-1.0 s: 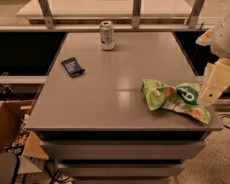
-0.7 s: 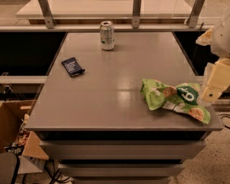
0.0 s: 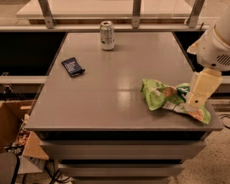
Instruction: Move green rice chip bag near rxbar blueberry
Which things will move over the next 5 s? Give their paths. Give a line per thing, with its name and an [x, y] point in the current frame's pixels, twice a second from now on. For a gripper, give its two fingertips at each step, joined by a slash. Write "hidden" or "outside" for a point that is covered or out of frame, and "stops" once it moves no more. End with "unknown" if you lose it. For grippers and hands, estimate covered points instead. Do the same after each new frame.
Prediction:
green rice chip bag: [175, 98] [175, 98] [175, 98] [175, 98] [176, 94] [175, 87] [171, 77] [164, 68] [148, 60] [130, 60] [111, 61]
white robot gripper with yellow fingers: [190, 110]/[188, 51] [181, 113]/[176, 60] [174, 113]/[166, 70] [167, 105]/[164, 86] [169, 98]/[166, 84] [169, 90]/[166, 77] [165, 80]/[163, 67] [158, 71]/[156, 58] [143, 64]/[141, 50] [126, 63]/[124, 50] [109, 64]/[106, 51]

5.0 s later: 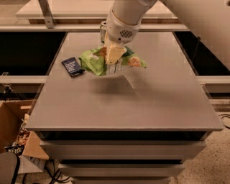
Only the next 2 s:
green rice chip bag: [111, 61] [104, 59] [97, 57] [93, 55] [95, 52]
white robot gripper with yellow fingers: [109, 64]/[106, 51] [102, 61]/[99, 49] [95, 59]/[93, 47] [91, 57]/[89, 45] [93, 55]/[91, 43]

